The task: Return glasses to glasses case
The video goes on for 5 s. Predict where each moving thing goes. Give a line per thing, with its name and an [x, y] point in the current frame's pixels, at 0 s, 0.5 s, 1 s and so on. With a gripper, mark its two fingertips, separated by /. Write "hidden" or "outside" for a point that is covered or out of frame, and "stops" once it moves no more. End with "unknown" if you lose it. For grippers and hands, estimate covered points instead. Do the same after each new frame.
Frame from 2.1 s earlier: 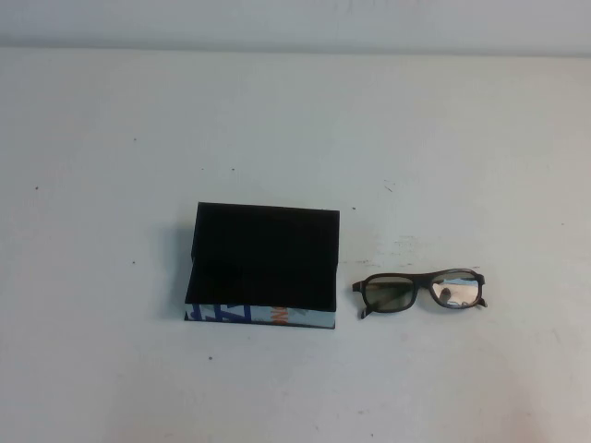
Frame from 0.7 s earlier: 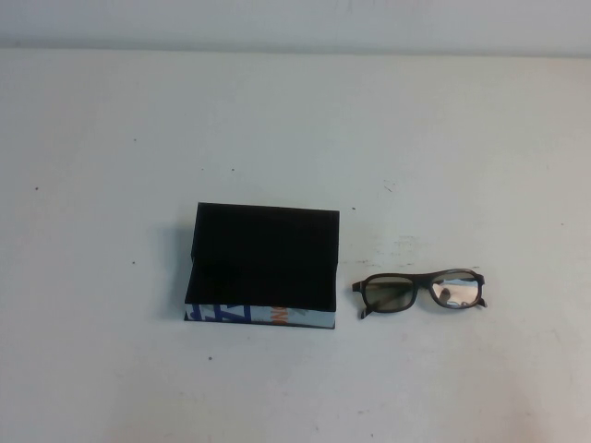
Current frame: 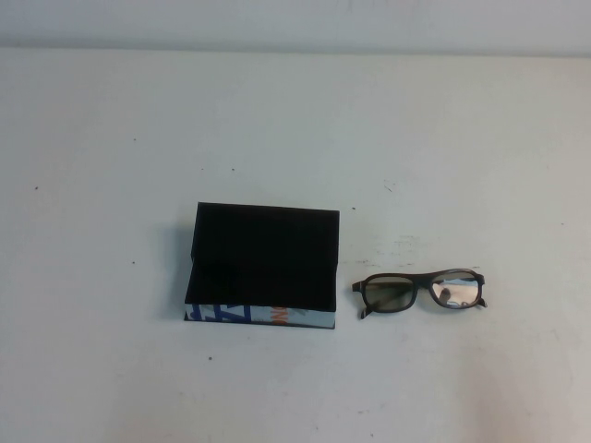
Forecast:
dark-framed glasses: [419, 292] [419, 292] [419, 292] [419, 292] [419, 292] [419, 292] [419, 292] [419, 292] [419, 293] [416, 287] [406, 288]
robot's right gripper: outside outside [586, 374]/[586, 374] [490, 401]/[490, 401] [443, 324]/[445, 299] [431, 299]/[426, 267] [420, 299]/[413, 269] [421, 303]/[414, 274] [425, 302]/[417, 272] [421, 304]/[413, 276] [423, 303]/[417, 284]

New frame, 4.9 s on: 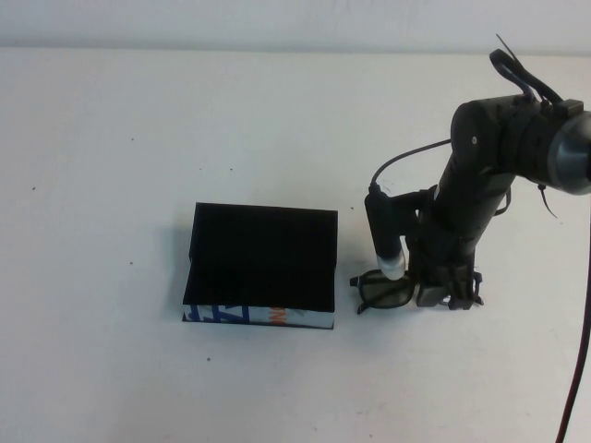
dark-framed glasses: [416, 289] [366, 282] [316, 276] [266, 269] [265, 274] [263, 278] [262, 282] [261, 279] [260, 276] stops
robot's right gripper: [423, 304]/[416, 280] [421, 306]/[420, 301] [344, 284]/[343, 278] [265, 273]/[265, 267] [262, 285]/[262, 280] [263, 291]/[262, 286] [263, 298]/[262, 283] [254, 289]/[255, 265] [256, 284]/[258, 260] [256, 266]/[257, 251] [255, 270]/[257, 247]

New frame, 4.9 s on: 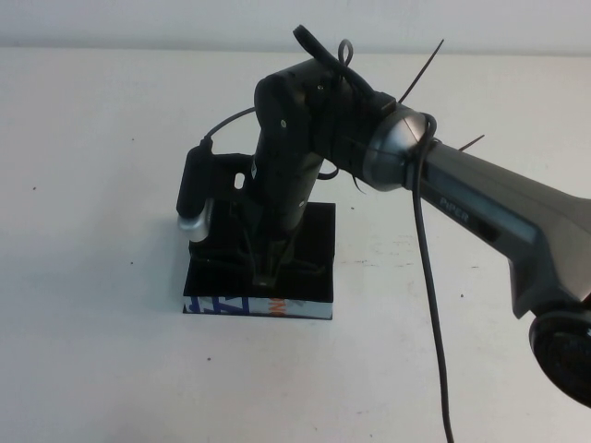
dark-framed glasses: [260, 274] [260, 274] [260, 274] [260, 274] [262, 267] [269, 269] [272, 274] [269, 272] [265, 277] [265, 287] [265, 289]
robot's right gripper: [255, 268]/[258, 248] [254, 277]/[257, 252] [256, 281]/[257, 265] [258, 276]/[258, 274] [259, 268]/[259, 266] [262, 266]/[262, 264] [272, 275]/[272, 273] [261, 271]/[261, 269] [266, 283]/[267, 281] [264, 300]/[266, 263] [259, 245]/[263, 230]

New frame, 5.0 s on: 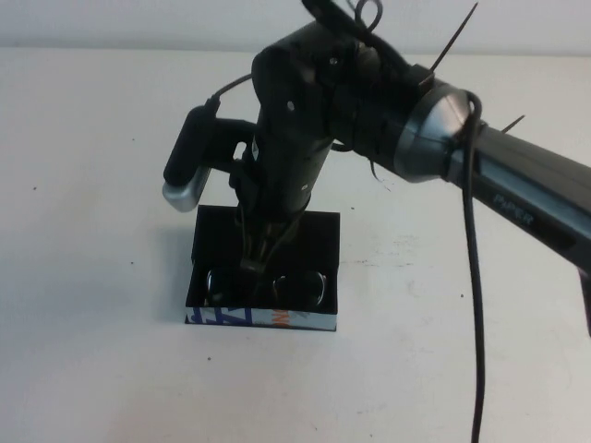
dark-framed glasses: [265, 289] [265, 289] [265, 289] [265, 289] [265, 289] [265, 289] [264, 290] [264, 292] [262, 297] [260, 306] hidden
black glasses case with printed sides: [264, 269] [264, 269] [264, 269] [264, 268] [264, 268] [264, 268] [264, 269] [264, 270] [262, 277] [259, 290] [256, 307]
robot's left gripper: outside outside outside [91, 359]/[91, 359] [207, 339]/[207, 339] [228, 318]/[228, 318] [230, 330]/[230, 330] [230, 330]/[230, 330] [230, 330]/[230, 330] [229, 329]/[229, 329] [179, 295]/[179, 295]
robot's right gripper: [259, 238]/[262, 228] [271, 205]/[271, 205] [328, 171]/[328, 171] [331, 167]/[331, 167] [326, 153]/[326, 153] [309, 157]/[309, 157] [288, 190]/[288, 190] [283, 202]/[283, 202] [269, 203]/[269, 203] [267, 235]/[267, 235] [254, 302]/[254, 302]

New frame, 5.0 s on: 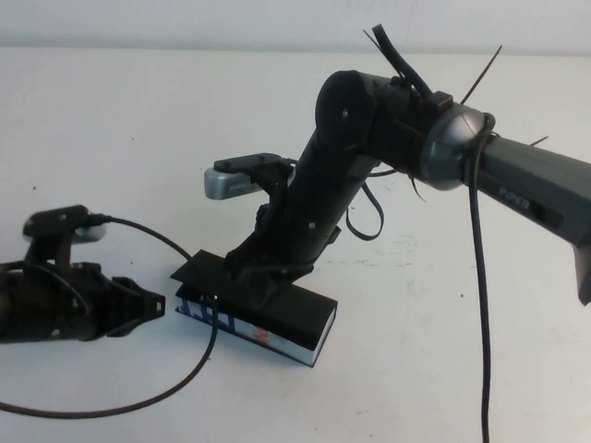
robot's left gripper: [184, 303]/[184, 303] [83, 195]/[83, 195] outside outside outside outside outside outside outside outside outside
robot's right gripper: [253, 301]/[253, 301] [256, 315]/[256, 315] [334, 238]/[334, 238] outside outside outside outside outside outside stops

